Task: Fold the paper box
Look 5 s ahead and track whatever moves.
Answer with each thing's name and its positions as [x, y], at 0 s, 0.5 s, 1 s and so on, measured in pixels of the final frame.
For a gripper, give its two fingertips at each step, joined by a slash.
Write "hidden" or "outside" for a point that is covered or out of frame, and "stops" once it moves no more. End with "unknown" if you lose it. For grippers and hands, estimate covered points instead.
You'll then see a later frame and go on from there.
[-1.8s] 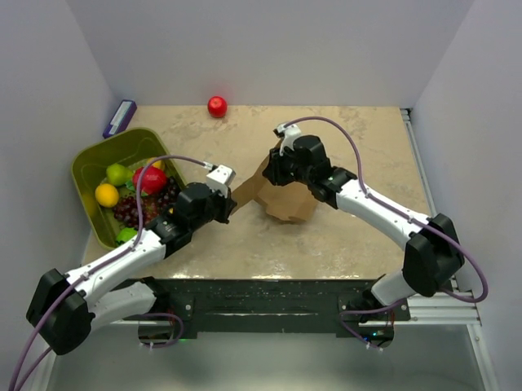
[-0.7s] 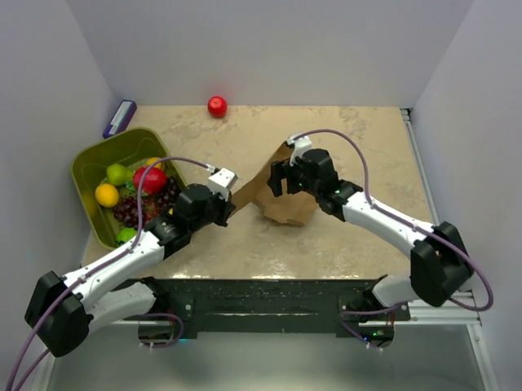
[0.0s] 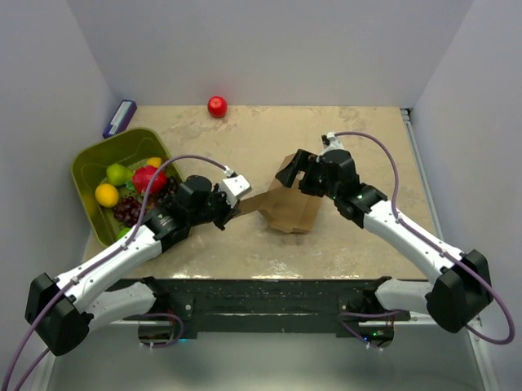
brown cardboard box: [290, 199] [288, 205] [290, 214] [292, 219] [292, 219] [285, 222] [276, 225] [285, 222] stops
robot's left gripper: [240, 210]/[240, 210] [236, 208]/[236, 208] [236, 205]/[236, 205] [235, 208]/[235, 208] [235, 207]/[235, 207] [235, 199]/[236, 200] [213, 165]/[232, 182] [239, 196]/[255, 206] [250, 214]/[258, 219] [242, 226]/[249, 230] [241, 231]/[249, 235]
robot's right gripper: [278, 175]/[299, 181] [283, 167]/[307, 172] [292, 184]/[313, 165] [289, 185]/[303, 160] [284, 191]/[293, 168] [286, 185]/[288, 180] [287, 191]/[287, 190] [298, 190]/[298, 190] stops

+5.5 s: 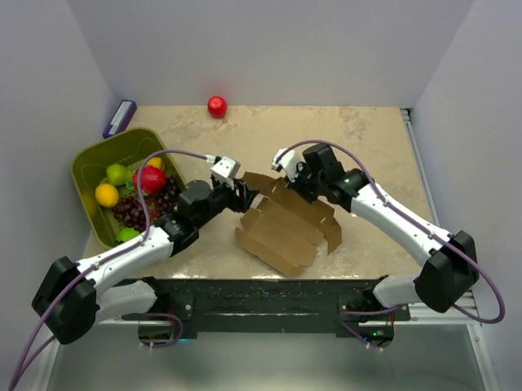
robot's left gripper: [244, 182]/[258, 189] [230, 173]/[242, 177] [236, 171]/[248, 173] [240, 166]/[252, 168] [233, 161]/[246, 161] [247, 176]/[257, 178] [254, 185]/[264, 190] [256, 189]/[266, 196] [260, 185]/[270, 195] [260, 182]/[272, 192] [264, 182]/[275, 190]

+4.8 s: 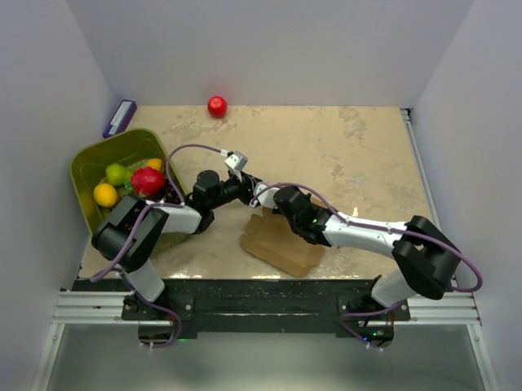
brown cardboard box: [286, 233] [289, 231] [291, 229] [292, 227] [294, 225] stops
robot's left gripper: [262, 182]/[274, 191] [266, 188]/[275, 194] [266, 197]/[273, 201] [267, 197]/[274, 200] [266, 198]/[274, 200] [266, 198]/[273, 201] [266, 198]/[273, 201] [265, 198]/[276, 204] [258, 198]/[273, 210] [254, 188]/[268, 197] [259, 190]/[275, 200]
robot's right gripper: [296, 191]/[296, 191] [295, 192]/[296, 191] [292, 196]/[297, 186] [276, 204]/[289, 196] [283, 201]/[298, 209] [307, 193]/[313, 205] [310, 190]/[313, 201] [309, 195]/[310, 198] stops

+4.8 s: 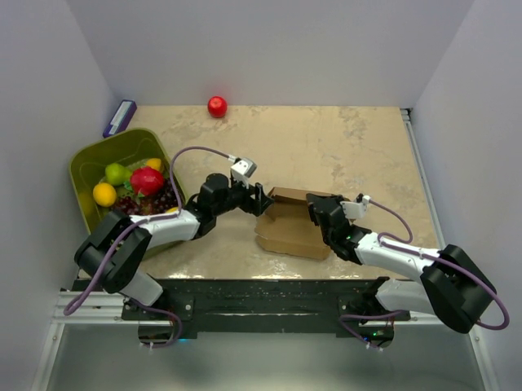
robot's left gripper: [258, 190]/[273, 200] [256, 190]/[272, 199] [252, 192]/[269, 201] [250, 186]/[268, 195] [244, 183]/[263, 190] [238, 189]/[258, 195] [249, 198]/[266, 208] [258, 200]/[273, 212] [267, 203]/[277, 212] [267, 204]/[278, 212] [268, 206]/[274, 210]

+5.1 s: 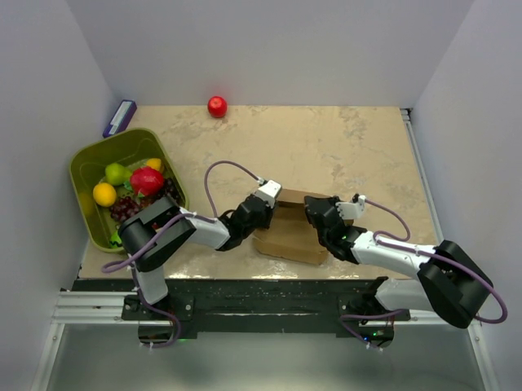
brown cardboard box: [294, 226] [284, 223] [274, 218] [271, 219] [268, 219] stops
robot's left gripper: [268, 206]/[273, 208] [263, 203]/[265, 204] [249, 199]/[251, 199] [248, 201]/[250, 201] [247, 200]/[248, 200] [243, 197]/[244, 197] [241, 198]/[245, 199] [236, 195]/[256, 202] [228, 190]/[250, 196] [229, 184]/[245, 187] [234, 183]/[245, 185]
robot's right gripper: [307, 198]/[307, 198] [303, 195]/[308, 204] [310, 182]/[333, 192] [308, 207]/[334, 209] [320, 214]/[321, 214] [317, 215]/[317, 215] [316, 216]/[317, 217] [316, 212]/[316, 212] stops

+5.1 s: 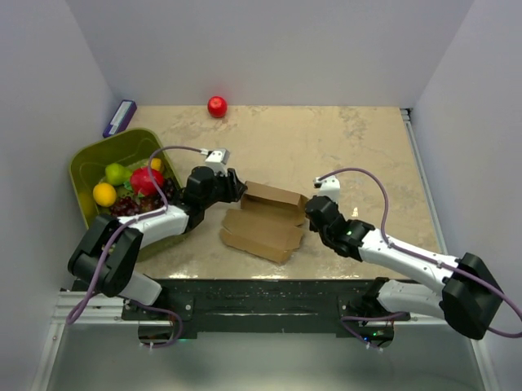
robot's right gripper: [316, 212]/[316, 212] [307, 205]/[330, 206] [286, 207]/[302, 212] [290, 200]/[302, 207] [289, 198]/[296, 204] [290, 199]/[292, 202] [292, 195]/[299, 204] [285, 214]/[297, 218] [298, 211]/[309, 214] [303, 211]/[312, 213] [299, 204]/[306, 205]

